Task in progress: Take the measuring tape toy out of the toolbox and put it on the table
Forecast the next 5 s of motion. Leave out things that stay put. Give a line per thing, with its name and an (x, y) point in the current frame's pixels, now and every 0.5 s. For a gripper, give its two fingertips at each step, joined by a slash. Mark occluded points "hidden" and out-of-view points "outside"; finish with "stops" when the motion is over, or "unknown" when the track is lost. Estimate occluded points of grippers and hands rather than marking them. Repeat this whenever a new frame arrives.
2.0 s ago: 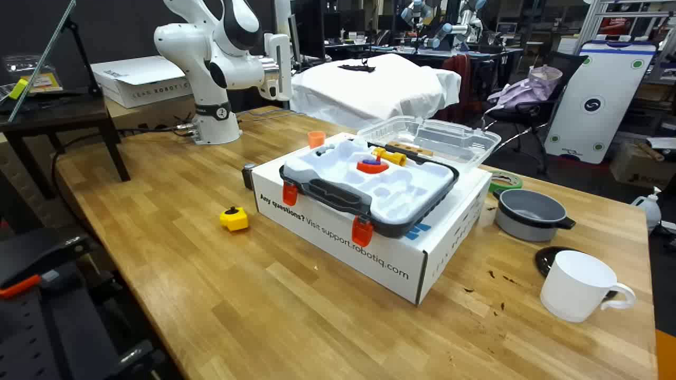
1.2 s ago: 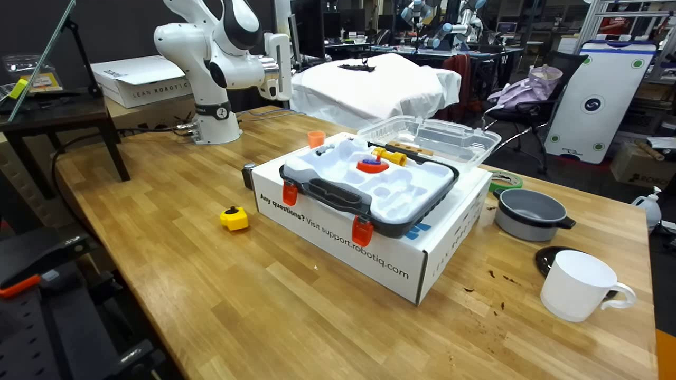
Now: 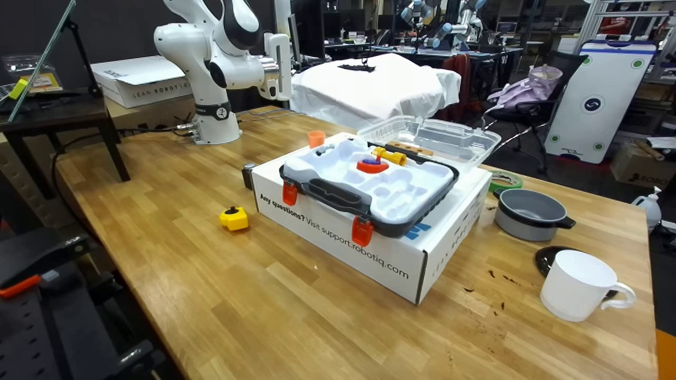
gripper: outside outside outside outside (325, 3)/(272, 18) (331, 22)/(280, 33) (332, 26)/(281, 36) (342, 68)/(294, 71) (353, 97)/(310, 94) (354, 96)/(312, 94) (366, 109)/(324, 105)

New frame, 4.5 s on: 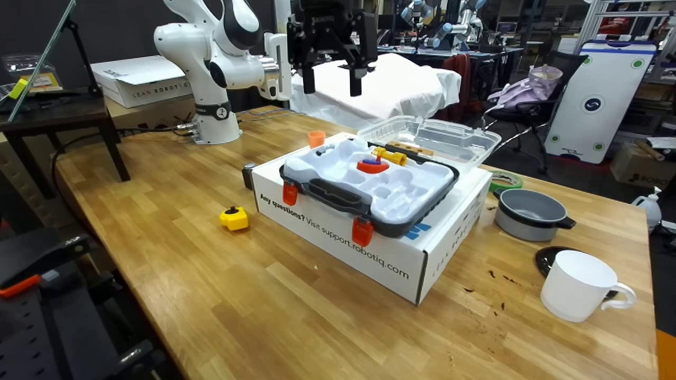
gripper: (354, 96)/(312, 94) (368, 111)/(326, 108) (387, 140)/(347, 135) (388, 150)/(349, 143) (382, 155)/(344, 148) (383, 158)/(345, 151) (390, 157)/(353, 150) (391, 161)/(354, 154) (393, 159)/(355, 152) (390, 162)/(353, 154) (383, 166)/(360, 161)

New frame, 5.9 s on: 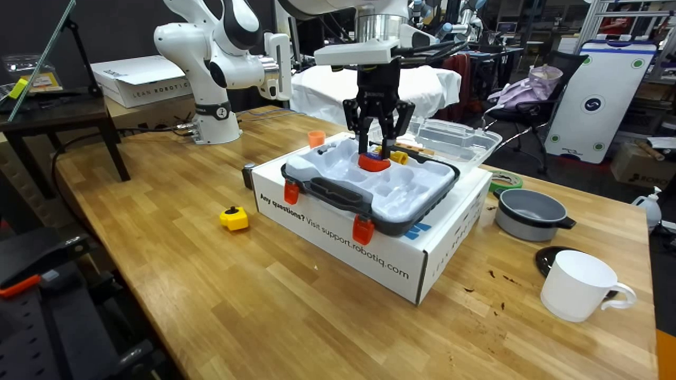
red and blue toy measuring tape: (374, 161) (361, 152) (343, 147) (282, 162) (249, 180) (252, 195) (254, 197) (252, 213) (257, 233) (259, 239) (261, 245)
gripper: (384, 160)/(364, 156) (392, 136)/(371, 133) (356, 142)/(335, 138) (289, 156)/(270, 148) (259, 176)/(241, 167) (262, 199)/(243, 191) (267, 193)/(248, 185) (262, 208)/(243, 199) (269, 232)/(250, 224) (270, 232)/(251, 224) (276, 240)/(258, 230)

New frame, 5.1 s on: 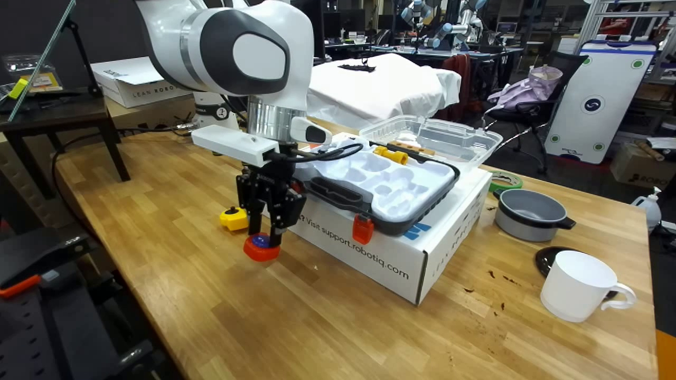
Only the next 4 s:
red and blue toy measuring tape: (262, 247) (250, 252) (251, 255) (248, 268) stops
gripper: (273, 244)/(255, 235) (262, 250)/(245, 240) (264, 250)/(247, 240) (272, 250)/(241, 232) (276, 233)/(243, 215) (244, 198)/(206, 181) (199, 158)/(159, 144) (192, 137)/(151, 126) (192, 137)/(151, 126)

